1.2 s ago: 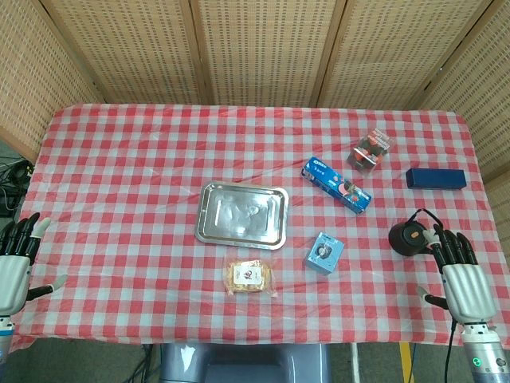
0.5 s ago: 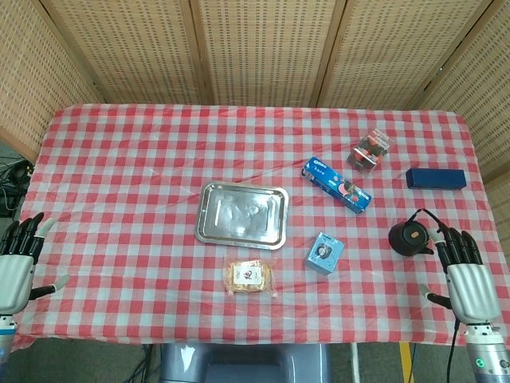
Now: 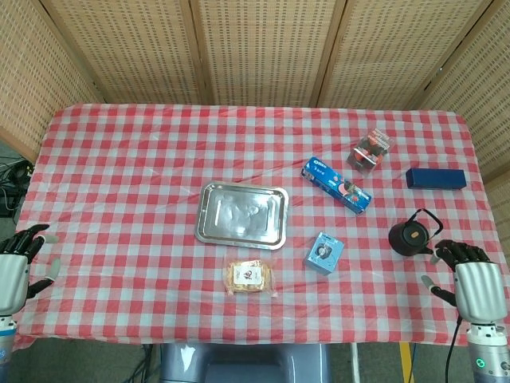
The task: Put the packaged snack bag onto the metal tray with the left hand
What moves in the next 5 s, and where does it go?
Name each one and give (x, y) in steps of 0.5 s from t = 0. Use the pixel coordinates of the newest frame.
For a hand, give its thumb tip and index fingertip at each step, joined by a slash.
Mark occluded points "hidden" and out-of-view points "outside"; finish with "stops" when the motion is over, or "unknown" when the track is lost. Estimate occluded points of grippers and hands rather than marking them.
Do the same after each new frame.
packaged snack bag: (249, 277) (249, 277) (249, 277) (249, 277) (249, 277) (249, 277) (252, 271) (254, 263) (244, 224) (249, 209) (261, 220)
left robot hand: (57, 260)/(57, 240) (75, 274)/(68, 230) (128, 282)/(137, 230) (180, 289)/(207, 240) (213, 294)/(244, 249) (237, 294)/(265, 256) (244, 288)/(269, 254) (247, 281)/(269, 251) (241, 243)/(259, 214) (249, 226)/(266, 192) (239, 228)/(262, 181)
right robot hand: (423, 277)/(432, 262) (421, 282)/(433, 237) (426, 280)/(443, 225) (436, 275)/(460, 220) (443, 273)/(473, 216) (454, 271)/(488, 214) (457, 270)/(493, 213) (459, 269)/(496, 213) (445, 273)/(477, 216) (442, 271)/(473, 215) (443, 270)/(473, 214)

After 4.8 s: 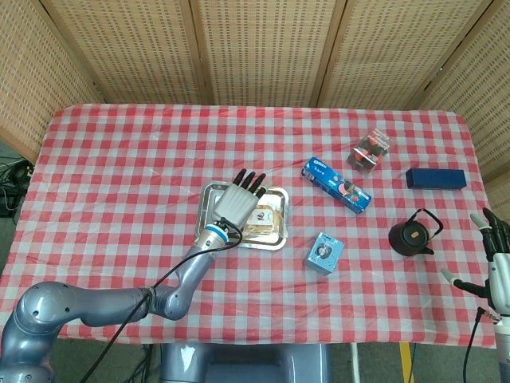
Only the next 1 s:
left robot hand: (246, 228)/(270, 184) (229, 227)/(251, 176) (133, 251)/(134, 196)

